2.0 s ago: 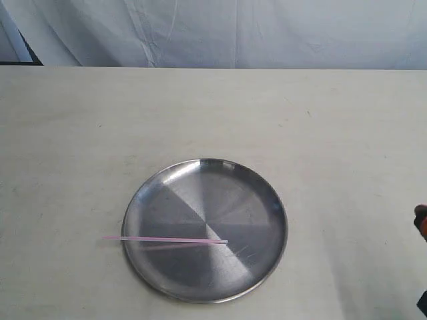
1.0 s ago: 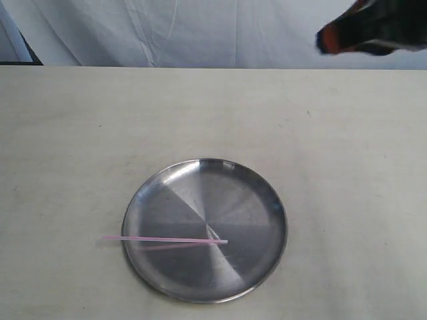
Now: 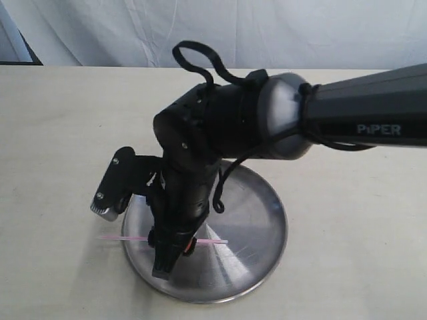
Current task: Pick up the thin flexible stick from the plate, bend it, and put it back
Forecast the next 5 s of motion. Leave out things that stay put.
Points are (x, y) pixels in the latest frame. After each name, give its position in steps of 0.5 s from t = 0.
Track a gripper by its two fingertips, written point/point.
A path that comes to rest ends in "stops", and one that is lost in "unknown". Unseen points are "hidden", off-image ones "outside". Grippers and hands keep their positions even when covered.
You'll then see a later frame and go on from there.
thin pink glow stick: (165, 239) (165, 239) (167, 240) (170, 232) (165, 194) (177, 173) (226, 185) (255, 190) (243, 178) (216, 172) (189, 166)
robot's left gripper: outside outside outside outside outside outside outside (141, 200)/(141, 200) (119, 76)/(119, 76) (143, 123)/(145, 125) (162, 121)/(161, 109)
robot's right gripper: (166, 254)/(177, 217) (174, 254)/(184, 218) (184, 257)/(191, 229) (190, 245)/(191, 242) (175, 204)/(177, 200) (195, 195)/(198, 191) (242, 219)/(245, 216) (251, 229)/(255, 227) (243, 206)/(247, 204) (234, 209)/(237, 207) (190, 223)/(194, 220)

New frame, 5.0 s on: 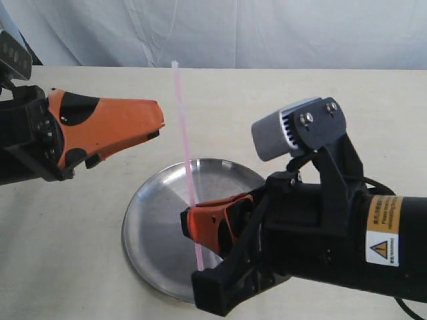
thin pink glow stick: (187, 166) (166, 162) (151, 167) (144, 172) (143, 172) (159, 157) (185, 148) (199, 166) (213, 178) (219, 159) (221, 151)
robot's left gripper: (163, 123)/(162, 112) (163, 127)/(165, 118) (162, 116)/(162, 102) (163, 110)/(163, 110) (164, 114)/(164, 114) (163, 112)/(163, 112) (238, 88)/(239, 89) (243, 93)/(244, 94) (248, 174)/(250, 175) (288, 110)/(290, 111) (266, 113)/(268, 114)
robot's right gripper: (187, 221)/(191, 218) (162, 210)/(167, 207) (154, 228)/(159, 225) (146, 232)/(151, 229) (132, 260)/(174, 223) (153, 270)/(155, 268) (205, 255)/(206, 253) (184, 242)/(185, 240) (229, 197)/(230, 196) (216, 218)/(218, 217) (227, 214)/(228, 213)

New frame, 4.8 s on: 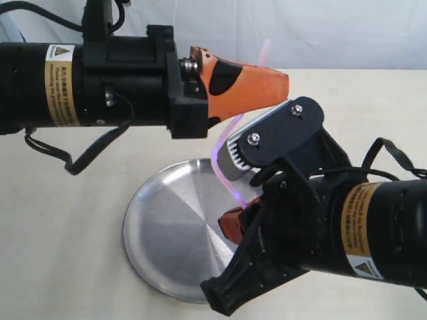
thin pink glow stick: (220, 141) (222, 163) (239, 133) (241, 138) (251, 141) (244, 160) (232, 184) (220, 209) stops
robot's left gripper: (291, 90)/(293, 91) (260, 123)/(261, 125) (293, 73)/(295, 73) (277, 90)/(279, 92) (267, 90)/(291, 116) (210, 3)/(229, 20) outside outside outside stops
robot's right gripper: (223, 222)/(225, 221) (250, 201)/(252, 200) (260, 215)/(261, 214) (262, 215)/(264, 214) (276, 214)/(278, 213) (289, 230)/(290, 229) (238, 247)/(239, 246) (223, 250)/(242, 235) (278, 161)/(278, 160) (360, 102)/(360, 102) outside

